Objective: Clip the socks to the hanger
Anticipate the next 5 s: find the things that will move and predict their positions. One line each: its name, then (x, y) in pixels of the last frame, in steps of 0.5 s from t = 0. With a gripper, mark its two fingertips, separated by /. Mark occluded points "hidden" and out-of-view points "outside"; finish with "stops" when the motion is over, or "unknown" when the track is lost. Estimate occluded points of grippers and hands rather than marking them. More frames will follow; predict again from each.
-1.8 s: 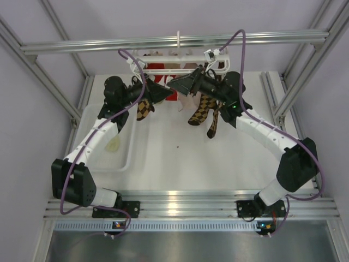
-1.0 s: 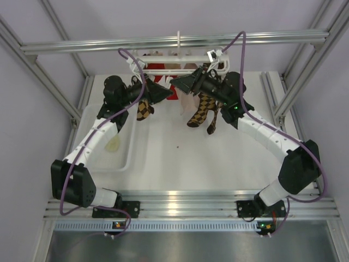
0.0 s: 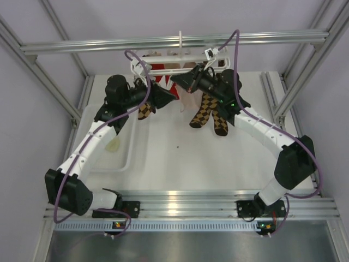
white clip hanger: (181, 63) (180, 63) (179, 62) (178, 62) (177, 62) (176, 63) stops
pale yellow sock: hidden hidden hidden (162, 98) (164, 99) hidden hidden hidden (156, 98) (157, 100) (155, 98)
robot's left gripper: (171, 92)/(176, 96) (164, 85)/(173, 90) (171, 86)/(173, 87) (170, 85)/(173, 87) (172, 86)/(174, 87) (172, 86)/(174, 88) (172, 86)/(174, 88) (170, 87)/(177, 95) (134, 85)/(144, 89) (95, 114)/(104, 110) (102, 141)/(112, 135)
robot's right gripper: (171, 77)/(171, 77) (171, 78)/(171, 78) (171, 78)/(171, 78) (172, 77)/(177, 77) (173, 77)/(179, 77) (172, 79)/(176, 79) (170, 80)/(174, 81) (172, 80)/(172, 80) stops

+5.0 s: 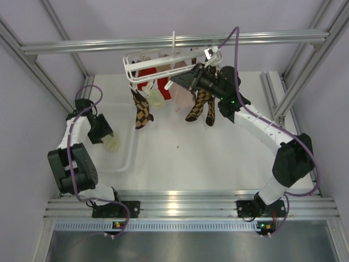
pale yellow sock: (113, 143) (111, 144) (111, 144) (111, 139) (113, 126) (115, 129) (118, 138) (124, 131) (124, 127) (124, 132) (114, 136)
robot's left gripper: (103, 142)/(112, 136) (106, 145)/(114, 141) (105, 144)/(115, 140) (111, 147)/(115, 146) (107, 118)/(107, 118) (115, 139)/(115, 139) (116, 146)/(116, 146) (123, 129)/(123, 129) (120, 125)/(120, 125) (120, 131)/(120, 131) (105, 139)/(106, 138)

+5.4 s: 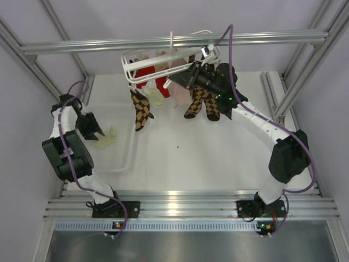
pale yellow sock: (105, 138) (104, 140) (104, 140) (104, 140) (104, 140) (105, 140) (104, 137) (121, 124) (163, 112) (166, 103) (168, 95)
robot's left gripper: (99, 139)/(104, 135) (107, 129)/(112, 131) (107, 127)/(114, 131) (107, 129)/(110, 136) (111, 130)/(110, 139) (112, 139)/(112, 141) (111, 137)/(111, 137) (120, 115)/(120, 115) (168, 106)/(168, 106) (167, 93)/(167, 93) (166, 89)/(166, 89)

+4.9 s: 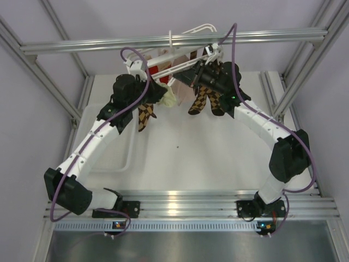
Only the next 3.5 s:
white clip hanger: (172, 57) (173, 57) (173, 56) (173, 56) (174, 59) (175, 65) stops
pale yellow sock: (167, 96) (170, 95) (172, 93) (174, 92) (176, 92) (176, 90) (175, 92) (174, 94)
robot's left gripper: (166, 89)/(166, 89) (167, 87)/(167, 87) (171, 88)/(171, 88) (171, 85)/(171, 85) (166, 88)/(174, 88) (151, 111)/(166, 118) (128, 134)/(146, 139) (113, 133)/(132, 134)
robot's right gripper: (174, 75)/(175, 75) (175, 75)/(175, 75) (175, 75)/(176, 75) (173, 77)/(177, 76) (173, 81)/(181, 79) (184, 102)/(193, 96) (202, 135)/(213, 124) (225, 135)/(241, 126)

